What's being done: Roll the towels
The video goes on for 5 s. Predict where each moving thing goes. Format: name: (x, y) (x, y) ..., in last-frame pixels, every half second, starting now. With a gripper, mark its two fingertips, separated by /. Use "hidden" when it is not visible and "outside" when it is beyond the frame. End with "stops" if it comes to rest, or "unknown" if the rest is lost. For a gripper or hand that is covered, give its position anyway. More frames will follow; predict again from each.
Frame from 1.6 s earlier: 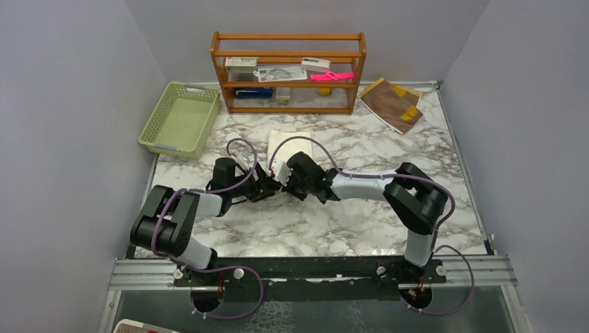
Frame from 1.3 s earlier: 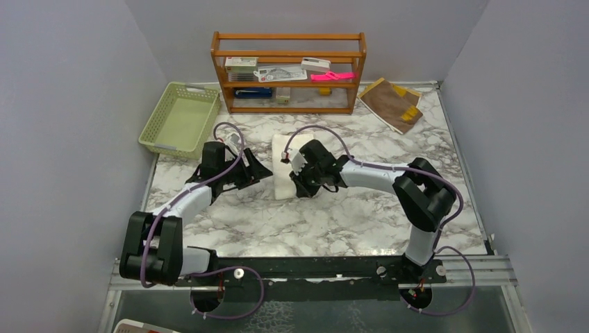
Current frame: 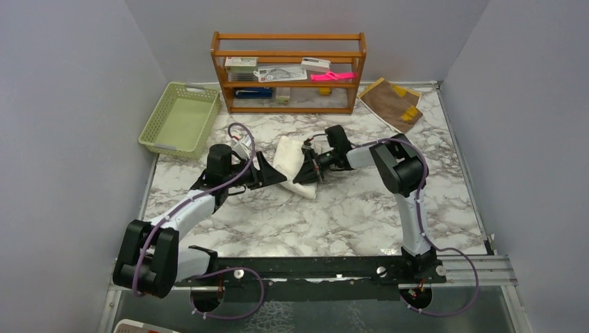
white towel: (296, 166) (296, 164) (296, 161) (298, 158) (300, 156) (302, 154) stops
robot's left gripper: (277, 180)/(287, 178) (285, 168)/(294, 164) (289, 168)/(297, 163) (290, 163)/(298, 158) stops
robot's right gripper: (294, 182)/(295, 183) (292, 177)/(293, 178) (293, 178)/(293, 179) (295, 170)/(305, 176) (316, 173)/(327, 167) (303, 179)/(307, 166) (297, 180)/(298, 169) (295, 174)/(296, 171) (307, 180)/(309, 171) (300, 187)/(299, 178) (298, 183)/(297, 169)

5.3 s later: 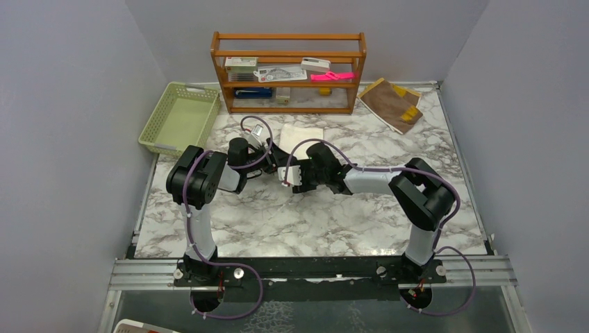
white towel: (300, 151) (294, 147) (300, 155) (306, 174) (305, 181) (306, 182) (306, 182) (306, 182) (318, 176) (326, 171) (325, 170)
robot's left gripper: (290, 162)/(296, 158) (290, 161)/(296, 157) (279, 154)/(284, 148) (263, 148)/(272, 144) (284, 174)/(294, 173) (291, 181)/(301, 178) (294, 177)/(303, 173) (297, 185)/(305, 181) (299, 183)/(305, 181) (293, 190)/(300, 187) (282, 189)/(291, 185)
robot's right gripper: (298, 181)/(297, 167) (301, 167)/(301, 164) (302, 176)/(302, 174) (299, 189)/(300, 188) (301, 196)/(302, 197) (305, 195)/(306, 196) (306, 194)/(306, 195) (306, 194)/(306, 195) (308, 183)/(324, 182) (318, 173)/(334, 164) (308, 197)/(319, 176)

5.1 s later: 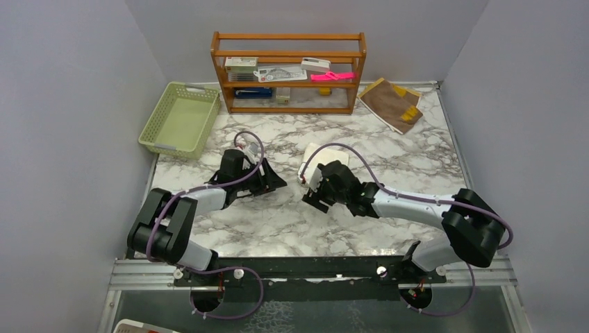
white towel: (325, 170) (325, 170) (323, 168) (322, 167) (319, 161) (314, 157) (305, 170) (301, 187) (299, 187) (299, 189) (292, 189)
robot's left gripper: (277, 187)/(287, 183) (268, 187)/(278, 182) (268, 187)/(278, 182) (267, 189)/(278, 184) (267, 188)/(277, 183) (270, 176)/(281, 172) (284, 172)/(292, 169) (293, 187)/(299, 183) (293, 190)/(294, 190) (287, 197)/(287, 197) (276, 196)/(276, 196)
robot's right gripper: (312, 200)/(321, 180) (320, 201)/(326, 184) (325, 203)/(331, 188) (325, 199)/(333, 183) (321, 189)/(328, 174) (325, 169)/(326, 168) (312, 194)/(313, 193) (310, 205)/(311, 204) (308, 207)/(309, 206) (308, 203)/(311, 198) (307, 223)/(308, 216)

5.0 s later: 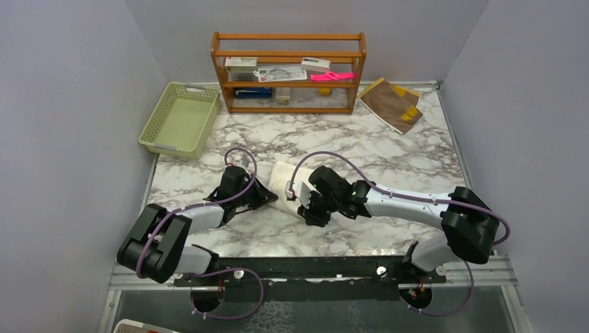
white towel: (292, 189) (289, 188) (281, 184) (283, 182) (287, 182) (286, 183) (286, 182) (286, 178) (286, 178) (286, 173) (292, 169)
robot's left gripper: (276, 196)/(276, 196) (275, 196)/(275, 196) (266, 195)/(266, 195) (257, 173)/(266, 170) (261, 191)/(274, 183) (264, 191)/(277, 181) (268, 185)/(282, 177) (268, 184)/(282, 176) (268, 184)/(282, 177) (261, 183)/(276, 173) (267, 180)/(278, 169)
robot's right gripper: (306, 223)/(308, 216) (297, 222)/(299, 209) (293, 205)/(294, 204) (293, 191)/(294, 191) (293, 189)/(294, 189) (294, 192)/(294, 192) (294, 181)/(299, 181) (290, 196)/(299, 183) (294, 197)/(300, 187) (300, 184)/(301, 182) (306, 180)/(307, 178)

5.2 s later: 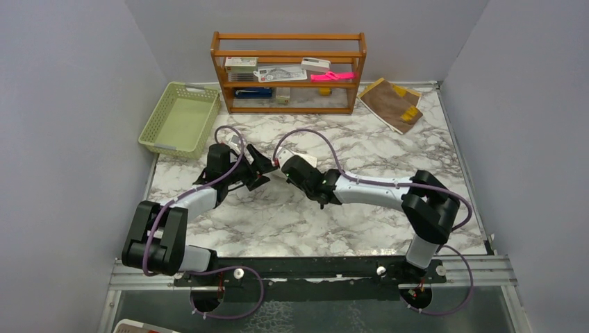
white towel: (294, 167) (286, 175) (279, 182) (272, 187) (268, 190) (274, 187) (270, 187) stops
robot's left gripper: (270, 177)/(280, 165) (274, 168)/(282, 154) (273, 141)/(282, 130) (268, 177)/(278, 167) (266, 187)/(277, 177) (277, 174)/(286, 165) (271, 172)/(282, 165) stops
robot's right gripper: (308, 177)/(309, 175) (308, 182)/(309, 180) (300, 190)/(300, 189) (289, 190)/(290, 188) (287, 193)/(287, 191) (285, 203)/(285, 201) (277, 216)/(278, 199) (260, 203)/(265, 178) (252, 200)/(256, 182) (257, 199)/(261, 187) (253, 202)/(254, 199)

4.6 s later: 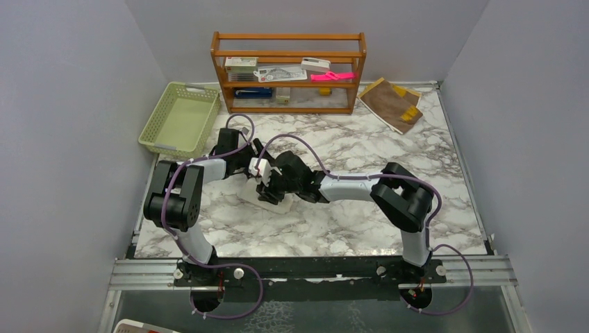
white towel: (270, 190) (268, 190) (267, 191) (266, 190) (266, 188) (266, 187) (265, 184) (263, 183) (262, 182) stops
robot's left gripper: (268, 172)/(278, 163) (268, 172)/(278, 163) (267, 172)/(278, 163) (265, 170)/(275, 160) (256, 140)/(257, 139) (261, 186)/(261, 186) (254, 190)/(254, 190) (251, 189)/(251, 189) (251, 188)/(251, 188) (252, 188)/(252, 188) (246, 184)/(246, 184)
robot's right gripper: (258, 199)/(260, 190) (252, 204)/(252, 201) (254, 206)/(255, 204) (259, 201)/(260, 199) (260, 199)/(261, 198) (260, 199)/(261, 198) (263, 195)/(267, 191) (274, 224)/(273, 212) (267, 217)/(264, 202) (263, 207)/(262, 197) (260, 196)/(260, 195)

